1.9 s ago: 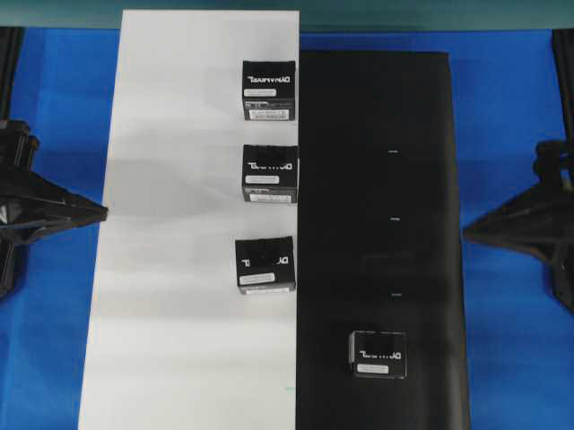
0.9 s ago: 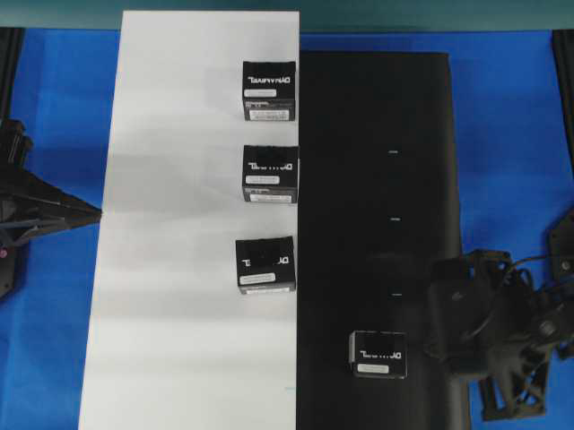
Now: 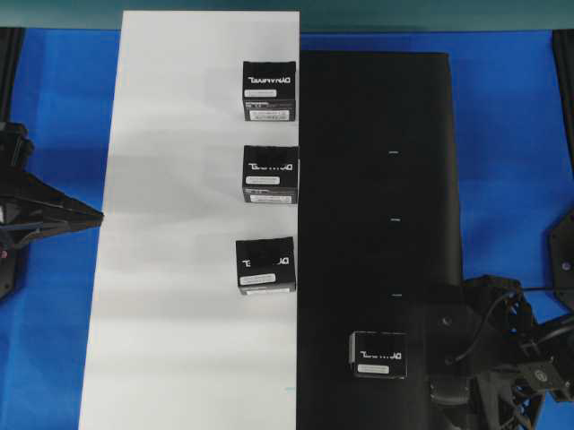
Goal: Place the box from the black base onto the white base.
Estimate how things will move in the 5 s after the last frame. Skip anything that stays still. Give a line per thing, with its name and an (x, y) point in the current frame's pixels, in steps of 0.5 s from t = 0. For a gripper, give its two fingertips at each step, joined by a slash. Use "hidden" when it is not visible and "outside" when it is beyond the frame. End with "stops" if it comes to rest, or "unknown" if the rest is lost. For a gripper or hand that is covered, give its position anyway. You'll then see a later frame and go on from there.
black Dynamixel box: (378, 355) (378, 355) (377, 355) (377, 355) (377, 355) (376, 354) (375, 352) (377, 345) (375, 338) (339, 348) (304, 358)
robot's right gripper: (436, 406)/(433, 330) (423, 402)/(421, 331) (408, 382)/(411, 313) (411, 393)/(413, 324) (406, 392)/(409, 324) (384, 387)/(389, 320) (369, 382)/(375, 315) (368, 372)/(372, 329) (378, 364)/(382, 320) (373, 360)/(375, 309) (312, 391)/(316, 337)

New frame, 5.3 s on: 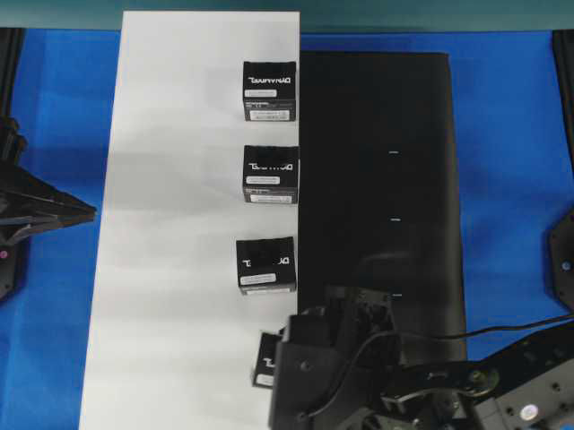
black Dynamixel box: (283, 364) hidden hidden hidden hidden hidden (267, 357) stops
robot's left gripper: (89, 207)/(89, 207) (83, 208)/(83, 208) (82, 210)/(82, 210) (82, 210)/(82, 210) (82, 210)/(82, 210) (87, 215)/(87, 215) (82, 214)/(82, 214) (83, 215)/(83, 215) (77, 213)/(77, 213) stops
robot's right gripper: (279, 394)/(285, 341) (266, 397)/(268, 345) (260, 400)/(262, 348) (260, 394)/(262, 339) (260, 403)/(262, 323) (278, 399)/(280, 318) (338, 380)/(337, 297) (399, 363)/(391, 282) (456, 315)/(448, 238) (485, 315)/(468, 236) (486, 318)/(468, 239)

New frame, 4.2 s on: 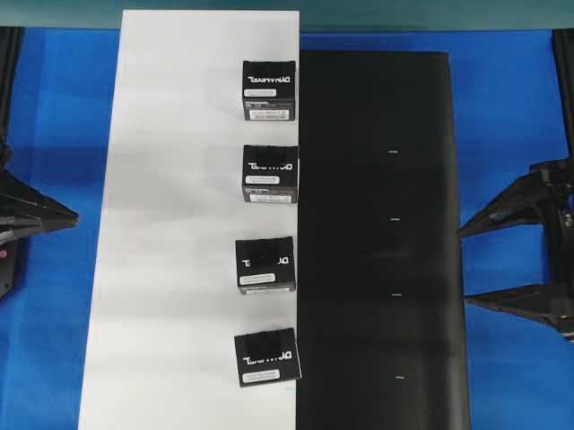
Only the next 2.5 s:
robot's right gripper: (473, 309)/(462, 231) (485, 317)/(468, 238) (489, 317)/(471, 238) (490, 316)/(472, 238) (498, 310)/(481, 232) (499, 310)/(482, 233)

